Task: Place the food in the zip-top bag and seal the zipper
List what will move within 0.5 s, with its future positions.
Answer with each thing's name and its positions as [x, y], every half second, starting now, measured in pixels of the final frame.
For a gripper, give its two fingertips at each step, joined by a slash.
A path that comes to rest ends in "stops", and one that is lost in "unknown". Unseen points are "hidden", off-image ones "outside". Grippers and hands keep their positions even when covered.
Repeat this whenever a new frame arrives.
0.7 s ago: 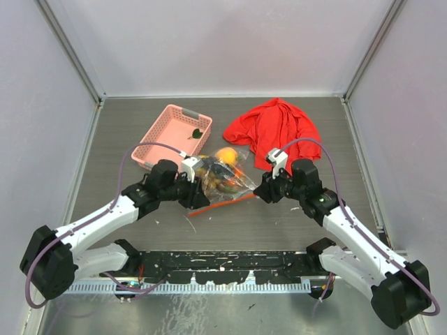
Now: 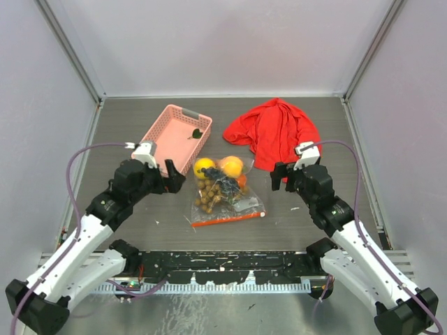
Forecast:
robot's left gripper: [161, 176]/[184, 177] [113, 164]/[140, 160]
robot's right gripper: [272, 172]/[297, 168] [313, 156]/[341, 164]

